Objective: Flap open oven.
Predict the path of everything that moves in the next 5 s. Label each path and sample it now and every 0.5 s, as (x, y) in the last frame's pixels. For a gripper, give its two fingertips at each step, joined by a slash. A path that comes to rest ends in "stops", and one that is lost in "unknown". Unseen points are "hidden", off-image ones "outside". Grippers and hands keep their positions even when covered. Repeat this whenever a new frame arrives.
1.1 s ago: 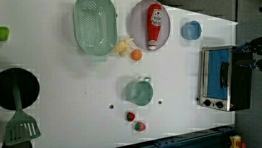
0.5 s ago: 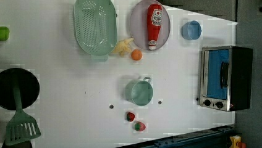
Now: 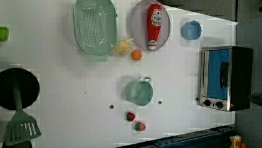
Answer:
blue oven door with black handle: (218, 74) (218, 74) (218, 74) (218, 74) (218, 74) (218, 74) (217, 74) (209, 74) (200, 73) (195, 73) (195, 73)
robot gripper: (248, 98)/(248, 96) (243, 90)/(243, 88) (238, 84)/(238, 82) (233, 78)/(233, 76) (230, 77)/(230, 75) (226, 78)/(226, 76) (221, 77)/(221, 76) (206, 77)/(206, 75) (193, 77)/(193, 75) (187, 75)/(187, 73) (199, 66)/(199, 64)

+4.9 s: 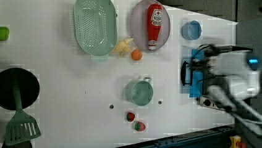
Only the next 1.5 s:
robot gripper: (188, 66)/(188, 65) (233, 64)/(233, 62) (241, 68)/(241, 66) (248, 73)/(248, 71)

